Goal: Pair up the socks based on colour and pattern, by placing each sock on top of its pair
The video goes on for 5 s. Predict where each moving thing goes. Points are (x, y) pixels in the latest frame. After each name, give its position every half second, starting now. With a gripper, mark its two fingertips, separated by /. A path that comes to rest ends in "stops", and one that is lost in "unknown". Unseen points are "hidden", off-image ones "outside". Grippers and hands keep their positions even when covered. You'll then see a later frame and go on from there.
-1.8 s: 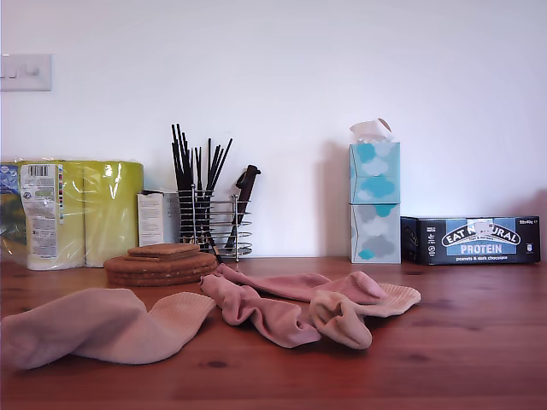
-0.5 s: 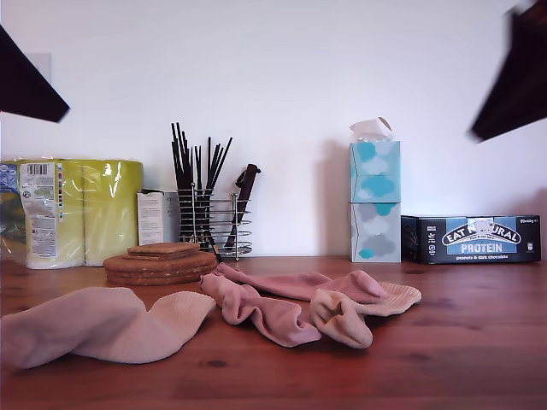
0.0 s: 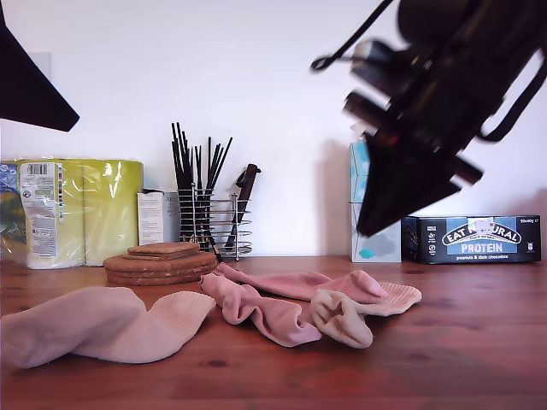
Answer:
beige ribbed sock: (361, 312) (361, 312) (375, 341) (387, 364) (393, 372) stops
beige ribbed sock: (106, 327) (106, 327) (106, 327) (106, 327) (106, 327) (106, 327) (106, 327) (141, 267) (215, 168) (263, 102) (270, 86)
pink frilled sock: (306, 285) (306, 285) (302, 291) (297, 294) stops
left gripper: (71, 128)/(78, 118) (69, 131)/(76, 120) (70, 130)/(77, 120) (70, 130)/(77, 120) (69, 140)/(75, 131) (66, 213)/(74, 206) (71, 323)/(79, 315) (121, 241)/(129, 233) (190, 109)/(194, 97) (244, 36)/(242, 23) (263, 23)/(269, 5)
right gripper: (358, 230)/(367, 236) (333, 292)/(342, 296) (360, 333)/(373, 335) (385, 377)/(402, 377) (374, 319)/(390, 319) (345, 127)/(354, 133) (374, 27)/(384, 36) (393, 18)/(405, 27) outside outside outside

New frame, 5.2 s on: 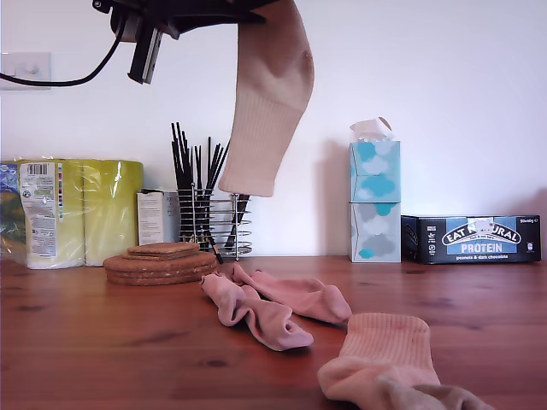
beige ribbed sock: (269, 84) (318, 124) (367, 164) (387, 187) (378, 207) (392, 259) (419, 290) (441, 353) (444, 367) stops
left gripper: (265, 20)/(279, 0) (202, 35)/(213, 19) (138, 49)/(147, 39) (70, 47)/(78, 39) (22, 34)/(31, 23) (16, 36)/(25, 26) (11, 39)/(21, 30) (10, 40)/(21, 31) (12, 44)/(22, 34) (16, 53)/(26, 43) (21, 62)/(31, 53)
right gripper: outside outside outside (359, 94)/(369, 88) (347, 123)/(359, 117) (338, 183)/(353, 176) (346, 209)/(374, 208) (362, 213)/(392, 220) (393, 273)/(411, 275) (386, 329)/(395, 330) (376, 304)/(383, 306)

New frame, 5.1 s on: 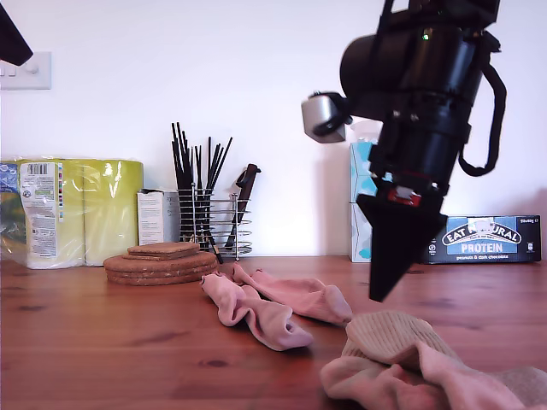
beige ribbed sock: (393, 372) (393, 372) (397, 371) (392, 368) (385, 362) stops
beige ribbed sock: (444, 367) (444, 369) (444, 350) (438, 331) (424, 330) (417, 348) stops
left gripper: (21, 64)/(32, 55) (21, 65)/(31, 56) (21, 65)/(32, 56) (28, 84)/(38, 74) (28, 85)/(38, 75) (29, 84)/(40, 75) (52, 94)/(62, 85) (105, 115)/(113, 107) (184, 166)/(191, 151) (250, 255)/(262, 230) (260, 312)/(276, 286)
right gripper: (373, 299)/(380, 301) (388, 351)/(396, 350) (383, 294)/(391, 290) (377, 254)/(386, 252) (361, 240)/(369, 237) (358, 248)/(366, 246) (344, 169)/(353, 170) (333, 56)/(341, 61) outside outside outside

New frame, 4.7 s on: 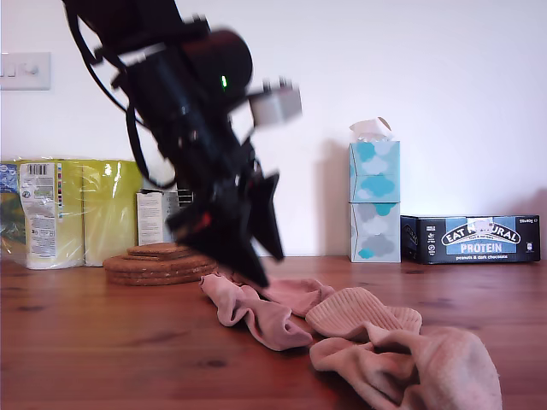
pink frilled sock: (257, 313) (257, 313) (255, 315) (176, 357) (159, 364) (159, 364) (159, 364) (159, 364) (177, 361) (188, 359) (193, 359)
left gripper: (266, 285)/(281, 259) (256, 331)/(273, 305) (258, 341)/(265, 325) (170, 387)/(185, 371) (128, 380)/(166, 363) (161, 301)/(175, 294) (170, 246)/(175, 239) (148, 293)/(155, 286) (167, 340)/(173, 333) (211, 289)/(216, 284) (261, 220)/(266, 215)

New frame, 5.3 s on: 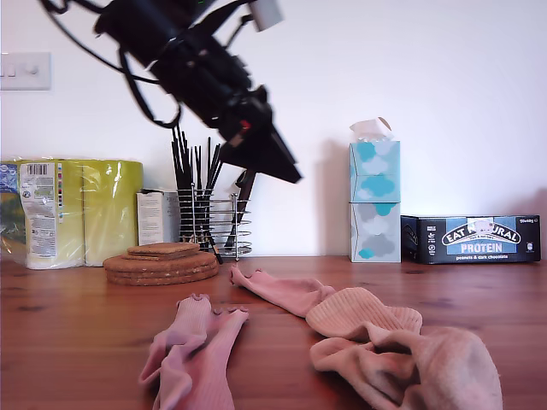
pink frilled sock: (295, 295) (295, 295) (295, 295) (295, 295) (295, 295) (291, 294) (292, 261) (292, 230) (268, 142) (225, 50) (160, 34)
left gripper: (296, 182)/(301, 177) (303, 208)/(338, 205) (299, 245)/(346, 237) (293, 285)/(348, 269) (291, 305)/(345, 288) (304, 314)/(334, 298) (310, 246)/(323, 242) (289, 181)/(299, 181) (250, 85)/(261, 85) (218, 0)/(229, 0) outside

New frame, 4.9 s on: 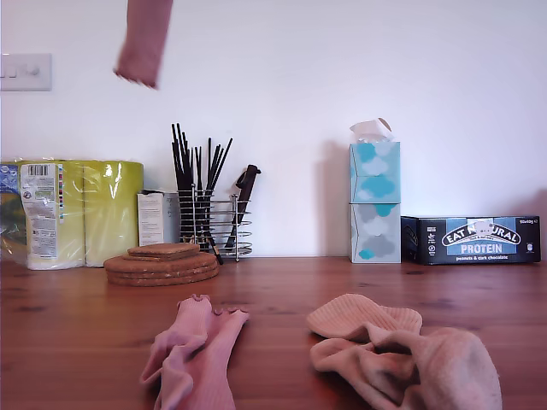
pink frilled sock: (147, 10) (212, 128) (206, 204) (200, 261) (216, 203) (178, 229) (184, 284) (191, 335) (191, 346) stops
left gripper: outside (178, 71)/(191, 68) (169, 166)/(184, 166) (166, 235)/(184, 235) (177, 120)/(192, 120) (118, 171)/(135, 176) (122, 248)/(155, 262) (141, 305)/(191, 314) (200, 239)/(262, 213) (186, 117)/(195, 116) (178, 50)/(186, 45)
right gripper: outside outside outside outside outside outside outside outside outside (409, 3)/(415, 10) (457, 19)/(463, 26)

